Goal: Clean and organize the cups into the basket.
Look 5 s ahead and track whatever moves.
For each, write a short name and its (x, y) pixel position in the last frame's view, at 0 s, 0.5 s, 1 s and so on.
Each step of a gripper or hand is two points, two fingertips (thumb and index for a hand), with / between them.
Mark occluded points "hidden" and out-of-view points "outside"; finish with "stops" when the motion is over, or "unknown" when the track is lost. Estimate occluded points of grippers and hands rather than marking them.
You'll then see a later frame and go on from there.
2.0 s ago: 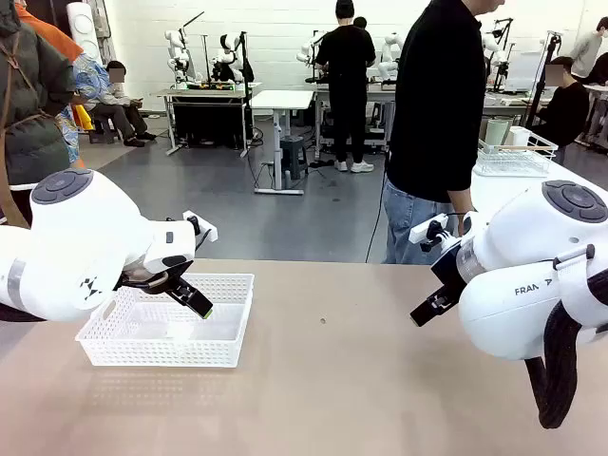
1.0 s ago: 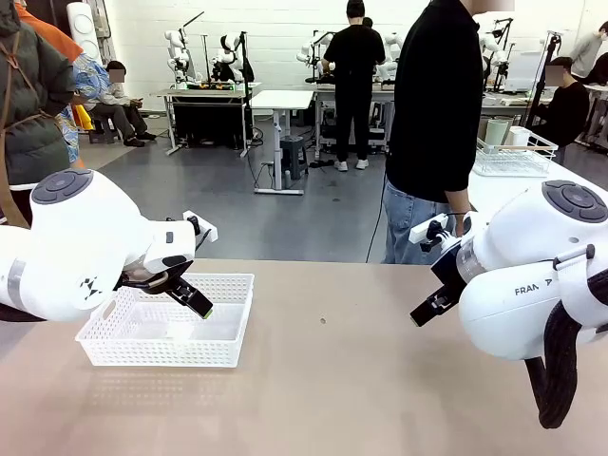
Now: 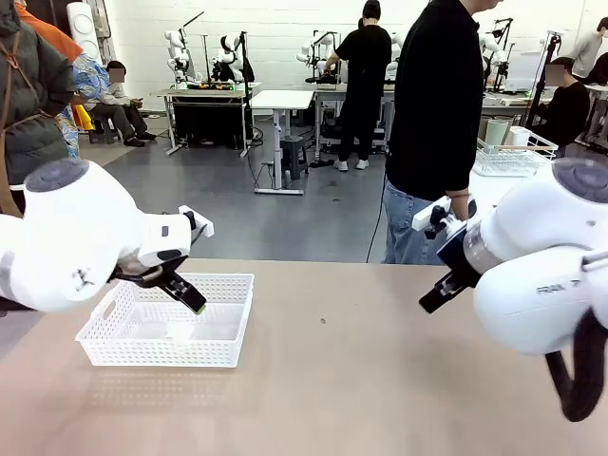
green cup: (496, 134) (496, 134) (496, 134) hidden (499, 112) (502, 103) hidden hidden hidden hidden hidden
blue cloth: hidden hidden hidden hidden (553, 185) (522, 119) (515, 118) (513, 116) (513, 115) (511, 116) (505, 130)
hand on the left: (469, 239)/(462, 252) (484, 217)/(480, 226) (511, 176)/(518, 185) outside (569, 156)/(571, 166) (540, 81)/(547, 84) (524, 89)/(531, 92) (516, 87)/(525, 88) (511, 83)/(521, 83) (509, 82)/(520, 81) (515, 97)/(527, 99)
hand on the right: outside outside outside outside (503, 96)/(510, 98) (511, 85)/(523, 81) (498, 94)/(507, 91) outside outside outside outside
robot's left gripper: (200, 310)/(170, 288) (150, 271)/(118, 243) (139, 265)/(106, 235) (142, 265)/(112, 251) (93, 227)/(88, 255) (27, 212)/(23, 255) outside outside stops
robot's right gripper: (455, 282)/(423, 307) (500, 259)/(466, 298) (509, 264)/(474, 306) (518, 257)/(487, 277) (564, 288)/(567, 276) outside outside outside outside stops

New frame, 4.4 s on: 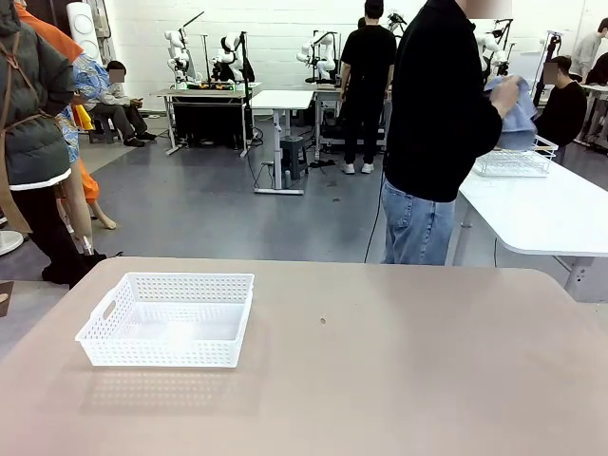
green cup: hidden hidden (492, 138) (485, 176) (473, 239) (461, 302) (459, 314) stops
blue cloth: (512, 113) (506, 127) (500, 142) (498, 149) (498, 152) (499, 154) (492, 149) (475, 145) (474, 145) (479, 149) (486, 152)
hand on the left: (507, 79)/(519, 78) (514, 94)/(526, 96) (520, 110)/(533, 114) (518, 141)/(533, 145) (510, 183)/(528, 186) (502, 225)/(523, 227) (524, 138)/(535, 145) (494, 120)/(502, 125) (489, 118)/(496, 121) (498, 119)/(506, 122) (507, 115)/(511, 124)
hand on the right: outside outside outside outside outside (500, 123)/(508, 130) (490, 116)/(498, 121) (472, 112)/(480, 114) (470, 111)/(478, 113) (476, 113)/(483, 114) outside
robot's left gripper: outside outside outside outside outside outside outside (10, 204)/outside (106, 237)/(66, 232) (117, 237)/(78, 234) (118, 244)/(79, 240)
robot's right gripper: outside outside outside outside outside outside outside outside outside (580, 324)/(606, 330) (580, 324)/(606, 330)

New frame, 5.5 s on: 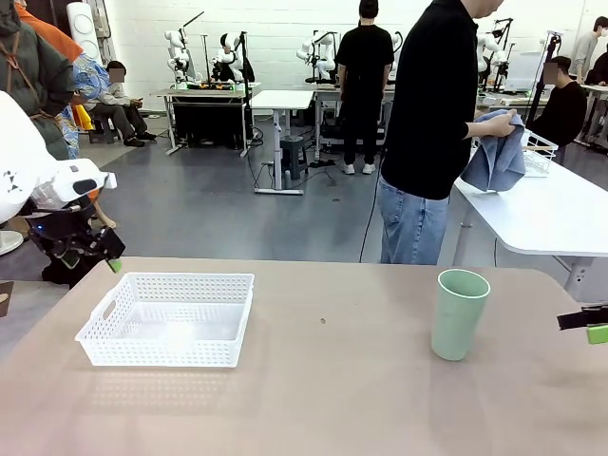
brown cup: hidden (508, 108) (502, 124) (500, 109) (498, 93) (500, 93) (499, 95) (499, 99) (499, 103) stops
blue cloth: (495, 153) (518, 135) (524, 119) (520, 118) (516, 117) (510, 120) (509, 117) (510, 122) stops
hand on the left: (515, 111)/(515, 125) (519, 96)/(524, 106) (500, 98)/(509, 103) (499, 97)/(508, 103) (498, 96)/(507, 103) (500, 94)/(508, 102) (500, 87)/(507, 99) (503, 90)/(509, 102) (505, 93)/(511, 104) (504, 88)/(513, 102) (509, 91)/(513, 104)
robot's left gripper: (116, 265)/(76, 260) (119, 290)/(79, 288) (123, 289)/(84, 287) (123, 289)/(83, 287) (123, 289)/(83, 287) (123, 289)/(83, 287) (123, 289)/(83, 287) (116, 308)/(79, 302) (112, 320)/(75, 312) (116, 319)/(78, 313) (119, 325)/(80, 320)
robot's right gripper: (563, 324)/(590, 335) (547, 330)/(574, 346) (516, 340)/(542, 356) (497, 332)/(517, 349) (491, 316)/(501, 338) (485, 306)/(492, 327) (486, 307)/(492, 328) (476, 305)/(489, 334) (475, 307)/(488, 336) (466, 311)/(478, 338) (457, 311)/(469, 338)

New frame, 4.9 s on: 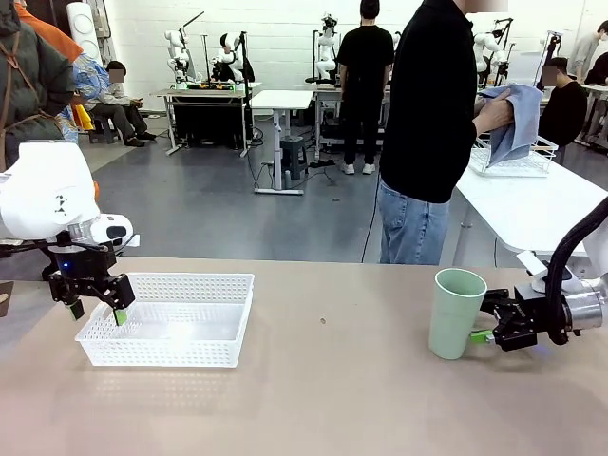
white perforated basket: (169, 320) (169, 320) (169, 320) (169, 320) (169, 320) (170, 320) (171, 321) (173, 326) (179, 324) (222, 315) (259, 314)
green cup: (456, 313) (448, 311) (448, 311) (447, 311) (447, 311) (447, 310) (446, 308) (446, 308) (448, 303) (485, 261) (507, 221)
robot's left gripper: (118, 323)/(80, 318) (119, 332)/(81, 327) (122, 335)/(83, 330) (122, 335)/(84, 330) (123, 338)/(85, 332) (108, 340)/(98, 339) (104, 342)/(100, 342) (104, 341)/(101, 341) (106, 339)/(103, 339) (151, 327)/(148, 326) (191, 327)/(189, 327)
robot's right gripper: (459, 311)/(471, 338) (448, 313)/(459, 340) (443, 315)/(455, 340) (430, 319)/(443, 344) (427, 321)/(439, 345) (425, 329)/(428, 335) (425, 331)/(426, 333) (424, 327)/(429, 336) (425, 320)/(435, 339) (457, 280)/(466, 301) (480, 239)/(487, 260)

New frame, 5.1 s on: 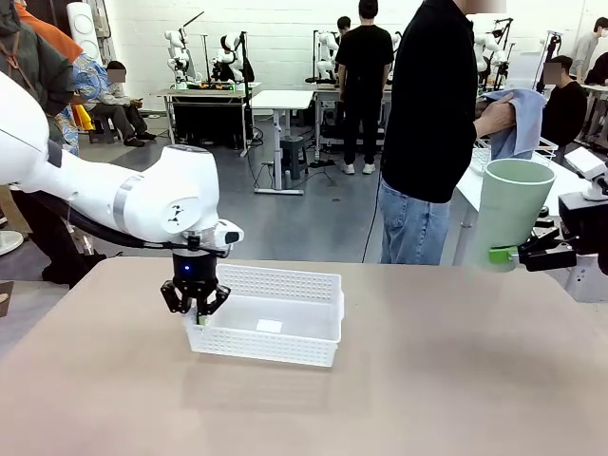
white perforated basket: (266, 314) (281, 316) (296, 317) (311, 318) stops
green cup: (510, 214) (480, 222) (450, 230) (420, 237) (394, 248) (368, 258) (367, 258) (353, 265) (349, 275) (345, 284) (341, 296)
blue cloth: (516, 127) (516, 125) (516, 124) (516, 122) (524, 124) (532, 125) (532, 122) (521, 141) (517, 142) (513, 144) hidden
robot's left gripper: (198, 328)/(195, 328) (227, 336)/(224, 335) (240, 335)/(237, 335) stops
robot's right gripper: (481, 235)/(487, 256) (485, 230)/(489, 250) (485, 236)/(488, 255) (431, 261)/(425, 283) (408, 267)/(402, 289) (389, 271)/(395, 292) (389, 272)/(394, 292) (374, 277)/(377, 297) (365, 289)/(368, 307) (361, 295)/(363, 313) (362, 310)/(364, 327)

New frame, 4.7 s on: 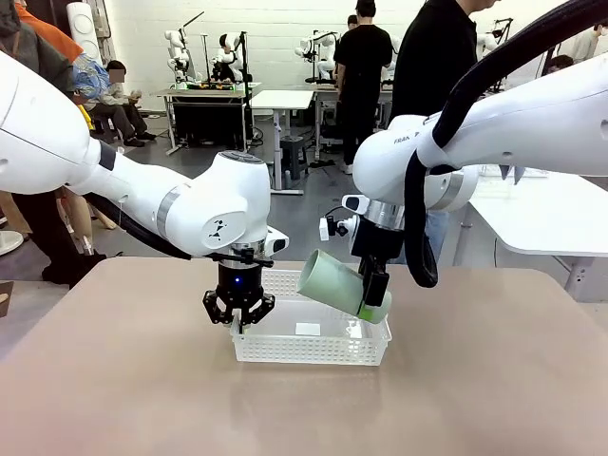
green cup: (343, 288) (339, 301) (335, 315) (337, 323) stops
brown cup: hidden hidden hidden hidden hidden hidden (492, 116) (496, 123) (504, 155) (479, 275) (478, 314)
blue cloth: (511, 144) hidden hidden hidden hidden (494, 163) (495, 154) (511, 145) (518, 150) (507, 164) (507, 160)
hand on the left: outside outside (510, 105)/(518, 110) (509, 104)/(518, 109) (514, 100)/(523, 105) outside (524, 94)/(534, 107) (520, 102)/(531, 105) (523, 138)/(530, 147) (500, 238)/(468, 259) (503, 251)/(459, 247)
hand on the right: outside outside outside outside outside outside (494, 101)/(503, 98) (500, 100)/(508, 95) (506, 111)/(514, 111) (520, 124)/(513, 135) (517, 121)/(512, 130)
robot's right gripper: (360, 301)/(363, 319) (359, 318)/(361, 335) (354, 332)/(357, 348) (355, 329)/(359, 347) (357, 317)/(362, 336) (379, 237)/(388, 258) (507, 218)/(527, 245) (580, 267)/(602, 288) (579, 279)/(597, 306) stops

